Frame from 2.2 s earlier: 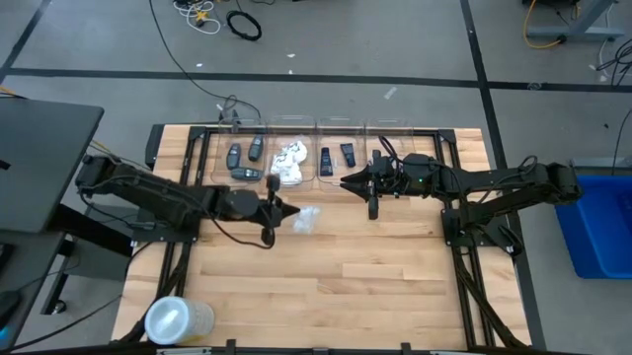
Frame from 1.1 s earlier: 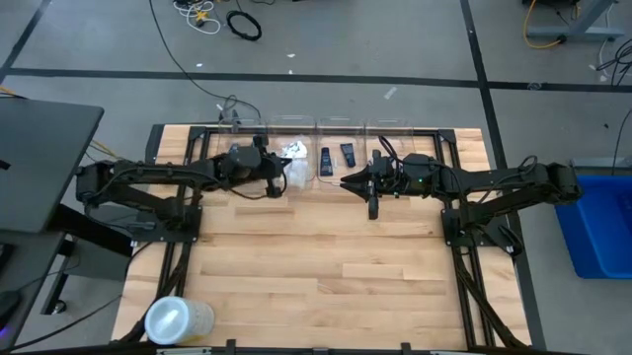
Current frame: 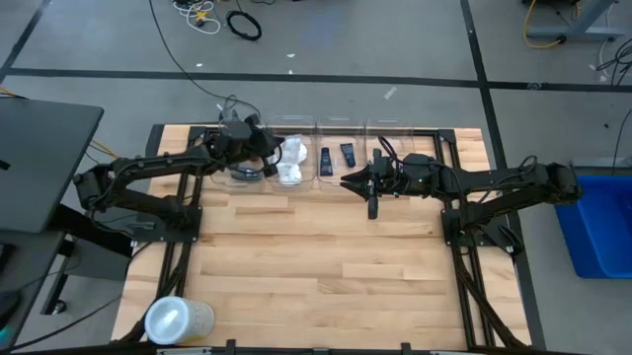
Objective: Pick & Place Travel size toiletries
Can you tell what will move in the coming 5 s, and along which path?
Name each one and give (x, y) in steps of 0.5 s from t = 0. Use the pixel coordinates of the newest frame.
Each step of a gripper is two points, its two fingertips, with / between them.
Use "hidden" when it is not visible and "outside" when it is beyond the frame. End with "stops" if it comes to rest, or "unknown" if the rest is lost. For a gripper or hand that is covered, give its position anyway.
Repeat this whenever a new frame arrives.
small clear plastic packet: (291, 151) (288, 150) (279, 149) stops
robot's left gripper: (284, 140)/(284, 140) (284, 138)/(285, 141) (281, 135)/(286, 147) (280, 133)/(286, 145) (267, 120)/(274, 127) (260, 133)/(262, 134) (267, 143)/(268, 144) (265, 141)/(272, 143) (262, 142)/(275, 146) (259, 133)/(272, 138) (261, 142)/(274, 148)

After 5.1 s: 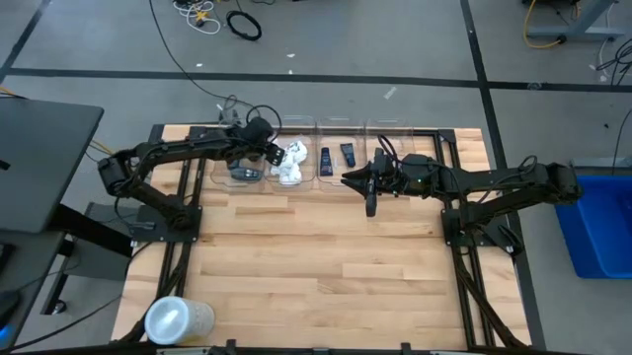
small clear plastic packet: (275, 149) (275, 149) (275, 149) (276, 149) (282, 149) (292, 149) (299, 150) stops
robot's left gripper: (261, 143)/(275, 149) (264, 145)/(274, 150) (266, 147)/(272, 150) (269, 149)/(270, 150) (281, 146)/(281, 147) (291, 146)/(294, 148) (289, 145)/(297, 150) (287, 142)/(290, 145) (288, 144)/(288, 144) (297, 169)/(297, 170) (296, 190)/(296, 190)

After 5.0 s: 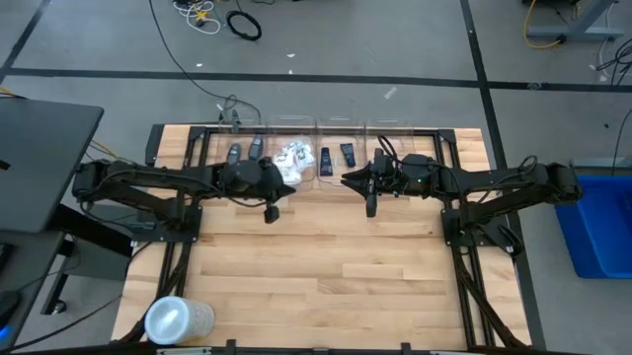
robot's left gripper: (296, 190)/(296, 190) (280, 189)/(280, 189) (269, 201)/(269, 201) (268, 213)/(268, 213) (257, 212)/(257, 212) (250, 211)/(250, 212) stops

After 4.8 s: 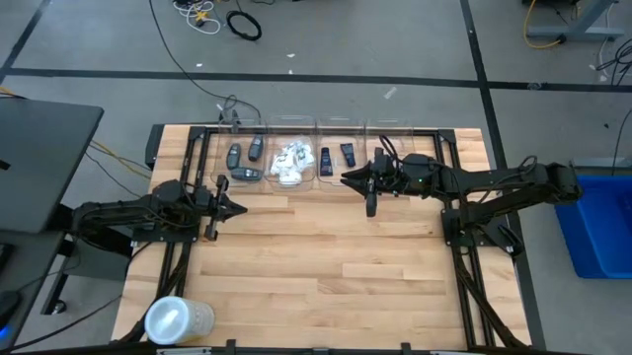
robot's right gripper: (341, 181)/(342, 175) (354, 193)/(354, 186) (380, 206)/(379, 200) (392, 211)/(391, 204) (395, 217)/(394, 211) (395, 215)/(394, 208) stops

